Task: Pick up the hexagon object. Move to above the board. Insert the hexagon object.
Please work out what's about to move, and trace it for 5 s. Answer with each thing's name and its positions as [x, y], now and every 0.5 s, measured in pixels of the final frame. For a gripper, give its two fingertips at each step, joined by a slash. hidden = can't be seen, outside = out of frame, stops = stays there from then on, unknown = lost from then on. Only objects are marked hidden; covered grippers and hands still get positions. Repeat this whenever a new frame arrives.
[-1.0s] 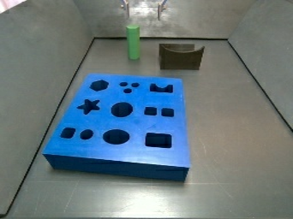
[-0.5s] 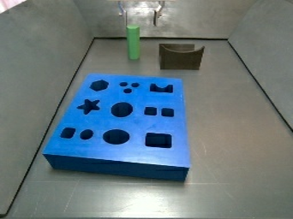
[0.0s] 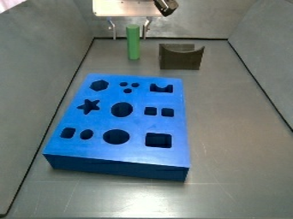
green hexagonal peg: [133, 43] [130, 43] [130, 42] [132, 37] [135, 18] [138, 5] hidden hidden hidden hidden hidden
gripper: [144, 38]/[118, 39] [137, 39]/[125, 39] [137, 38]/[125, 38] [138, 34]/[127, 34] [142, 12]/[130, 12] outside outside outside outside outside outside

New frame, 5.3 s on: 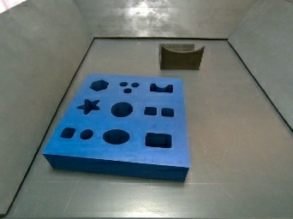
green hexagonal peg: hidden hidden [112, 12] [113, 22] [106, 41] [96, 58] [93, 64] [91, 64] [91, 67] [90, 74] [90, 77]
blue board with shaped holes: [122, 125] [122, 125] [122, 125] [122, 125] [122, 125] [122, 125] [121, 125] [118, 124] [117, 124] [116, 124] [114, 123]
gripper: outside outside outside [126, 12]/[104, 10] [112, 43]/[94, 41] [109, 59]/[91, 58] [102, 60]/[85, 59] [102, 60]/[85, 59] [102, 66]/[86, 64] [101, 72]/[85, 70] [101, 75]/[84, 74]

